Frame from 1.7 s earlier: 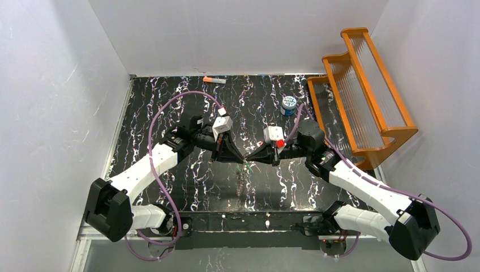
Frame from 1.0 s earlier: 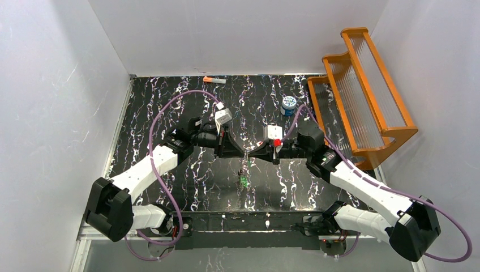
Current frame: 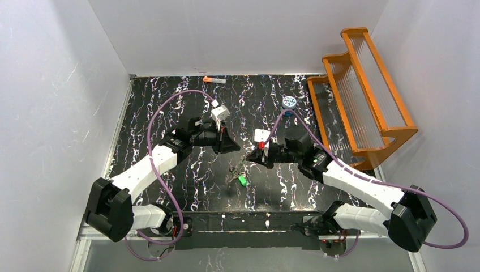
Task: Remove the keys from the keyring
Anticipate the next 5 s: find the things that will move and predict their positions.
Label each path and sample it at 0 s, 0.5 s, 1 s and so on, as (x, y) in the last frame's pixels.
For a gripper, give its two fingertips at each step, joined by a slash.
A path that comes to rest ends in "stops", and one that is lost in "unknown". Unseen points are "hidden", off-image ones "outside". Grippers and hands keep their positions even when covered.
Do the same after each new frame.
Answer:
large metal keyring disc: (237, 168) (240, 169) (242, 174) (242, 182) stops
key with green tag: (236, 174) (244, 159) (247, 161) (249, 171) (252, 172) (252, 171) (252, 172) (250, 173) (242, 180) stops
robot's left gripper: (239, 146)/(240, 147) (237, 144)/(239, 151) (241, 152)/(241, 161) (245, 160)/(243, 167) (244, 164)/(243, 167) (244, 161)/(243, 164) (245, 150)/(245, 151) (239, 152)/(240, 159) (242, 153)/(241, 163) (243, 160)/(242, 165) (243, 161)/(242, 164)

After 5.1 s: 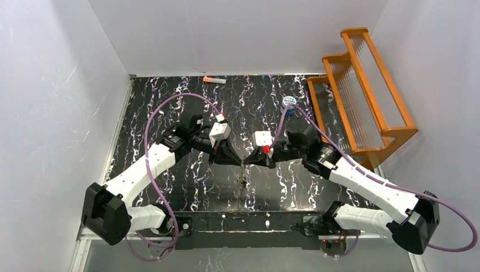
large metal keyring disc: (242, 180) (242, 177) (242, 167) (239, 163) (236, 163) (232, 155) (232, 150) stops
key with green tag: (242, 180) (238, 180) (238, 176) (239, 174) (239, 174) (240, 170) (244, 168) stops
key with green tag: (244, 181) (243, 177) (245, 157) (243, 153) (239, 153) hidden hidden (277, 149) stops
robot's left gripper: (243, 162)/(242, 163) (243, 158)/(243, 159) (243, 151)/(243, 152) (239, 145)/(240, 146) (236, 147)/(237, 147) (234, 141)/(235, 142) (222, 136)/(224, 137) (190, 119)/(204, 124) (171, 120)/(196, 125) (134, 127)/(163, 125) (138, 139)/(165, 134)
robot's right gripper: (242, 162)/(242, 162) (245, 160)/(245, 160) (245, 153)/(245, 153) (242, 148)/(242, 148) (240, 152)/(240, 152) (241, 167)/(241, 167) (268, 145)/(268, 145) (273, 144)/(284, 143) (281, 120)/(302, 118) (317, 119)/(342, 118) (325, 125)/(350, 126)

